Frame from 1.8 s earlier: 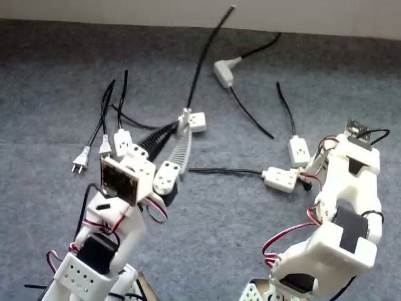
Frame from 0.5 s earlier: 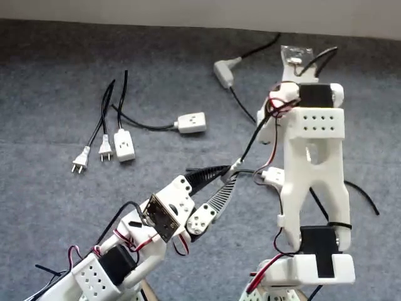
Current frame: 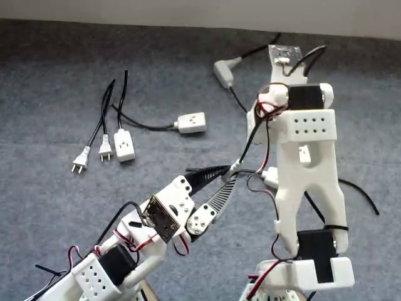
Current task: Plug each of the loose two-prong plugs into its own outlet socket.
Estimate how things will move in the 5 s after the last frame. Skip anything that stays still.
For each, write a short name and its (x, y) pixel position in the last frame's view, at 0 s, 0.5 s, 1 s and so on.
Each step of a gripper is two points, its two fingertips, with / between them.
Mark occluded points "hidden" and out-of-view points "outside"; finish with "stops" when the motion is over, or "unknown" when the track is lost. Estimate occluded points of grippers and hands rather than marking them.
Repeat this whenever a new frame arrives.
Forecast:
white two-prong plug: (232, 171) (232, 171) (229, 169) (228, 171) (244, 172) (269, 171) (294, 171) (258, 132) (250, 132) (237, 126) (234, 125)
left gripper: (229, 167)/(237, 174) (230, 167)/(238, 174) (226, 164)/(234, 171) (227, 165)/(235, 173) (242, 166)/(250, 173) (267, 167)/(275, 171) (291, 167)/(300, 170) (254, 129)/(263, 131) (246, 129)/(255, 130) (233, 125)/(242, 125) (230, 124)/(239, 124)
right gripper: (278, 144)/(303, 144) (278, 133)/(303, 130) (271, 132)/(296, 128) (265, 136)/(290, 131) (284, 147)/(308, 145) (313, 164)/(336, 167) (341, 182)/(365, 190) (319, 187)/(343, 192) (299, 186)/(324, 189) (300, 185)/(325, 189) (294, 183)/(319, 187)

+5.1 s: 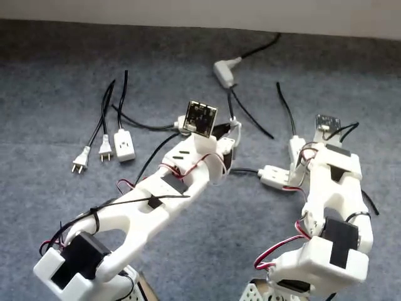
white two-prong plug: (234, 125) (226, 120) (238, 122) (251, 124) (266, 132) (259, 140) (252, 147) (252, 151) (257, 151) (259, 152) (255, 154)
white outlet socket: (276, 177) (247, 169) (245, 168) (244, 167) (244, 167) (244, 167) (244, 167) hidden hidden hidden hidden
left gripper: (230, 124)/(239, 124) (221, 119)/(231, 119) (234, 119)/(243, 121) (248, 121)/(257, 124) (263, 129)/(271, 132) (256, 137)/(264, 140) (248, 144)/(256, 147) (248, 148)/(256, 151) (253, 148)/(262, 151) (256, 148)/(264, 151) (251, 151)/(259, 154)
right gripper: (293, 183)/(318, 187) (264, 176)/(289, 176) (282, 179)/(307, 181) (298, 184)/(323, 188) (305, 194)/(328, 200) stops

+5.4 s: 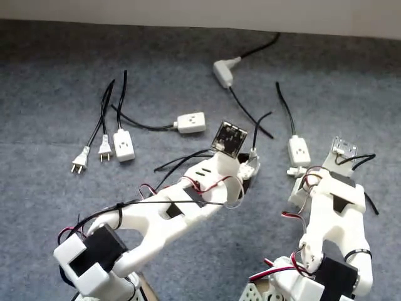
white two-prong plug: (253, 157) (256, 161) (256, 163) (255, 163) (252, 159) (249, 155) (238, 144) (232, 138) hidden hidden hidden
white outlet socket: hidden (244, 167) (244, 167) (244, 167) (243, 165) (241, 162) (230, 153) (224, 147) (224, 147) hidden hidden
left gripper: (249, 154)/(258, 157) (252, 158)/(260, 161) (253, 160)/(260, 164) (252, 160)/(260, 165) (249, 156)/(257, 160) (246, 152)/(255, 156) (234, 142)/(243, 145) (228, 136)/(237, 140) (227, 136)/(236, 141) (228, 133)/(236, 138) (222, 130)/(230, 134)

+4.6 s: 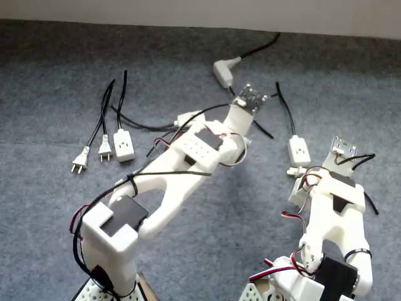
white two-prong plug: hidden hidden hidden hidden hidden (198, 149) (198, 146) (198, 146) (197, 146) (190, 166) (188, 172)
white outlet socket: hidden hidden hidden (190, 155) (189, 154) (188, 150) (189, 145) (189, 145) (189, 145) (186, 152) hidden
left gripper: (228, 132)/(236, 137) (221, 129)/(229, 134) (205, 141)/(214, 145) (192, 151)/(202, 155) (190, 152)/(202, 157) (181, 148)/(197, 156) (150, 130)/(174, 138) (87, 120)/(124, 119) (59, 153)/(98, 146) (58, 170)/(99, 161) (71, 183)/(108, 174)
right gripper: (306, 196)/(330, 201) (306, 196)/(330, 201) (306, 196)/(330, 201) (306, 196)/(330, 201) (306, 196)/(330, 201) (306, 196)/(329, 201) (299, 193)/(323, 197) (275, 171)/(301, 171) (228, 161)/(251, 149) (196, 162)/(217, 143) (182, 164)/(201, 144)

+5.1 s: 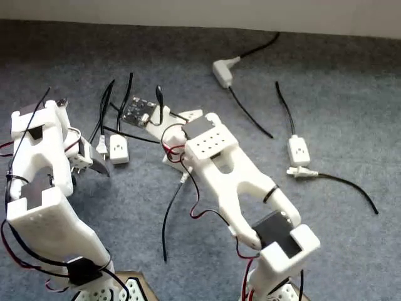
white two-prong plug: (188, 172) (187, 172) (187, 127) (191, 90) (207, 83) (220, 80) hidden (221, 83) (222, 82) (221, 83) (227, 82)
white outlet socket: hidden hidden hidden (191, 66) hidden hidden (232, 71) (232, 71) (232, 71) (232, 71) (236, 71)
right gripper: (179, 164)/(198, 145) (182, 162)/(194, 147) (184, 112)/(197, 99) (189, 72)/(203, 60) (208, 69)/(224, 61) (224, 70)/(241, 64) (210, 91)/(229, 80) (183, 130)/(202, 114) (180, 131)/(197, 115) (179, 135)/(194, 121) (185, 148)/(200, 136)

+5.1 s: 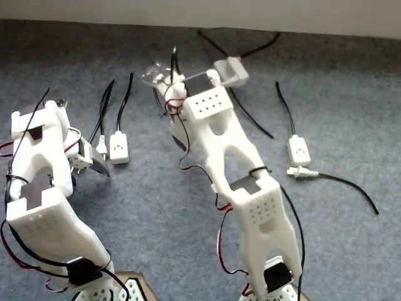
white outlet socket: hidden hidden hidden (230, 189) hidden hidden (231, 199) hidden (266, 177) stops
left gripper: (74, 186)/(110, 177) (74, 186)/(110, 177) (76, 185)/(112, 177) (79, 183)/(115, 176) (79, 183)/(115, 176) (80, 184)/(115, 177) (81, 186)/(116, 179) (82, 186)/(117, 179) (87, 186)/(121, 179) stops
right gripper: (186, 151)/(202, 139) (195, 190)/(211, 179) (201, 187)/(221, 176) (218, 189)/(238, 179) (219, 205)/(238, 194) (217, 212)/(235, 201) (232, 202)/(248, 193) (261, 169)/(280, 163) (287, 180)/(309, 175) (284, 180)/(306, 176) (276, 178)/(298, 174)

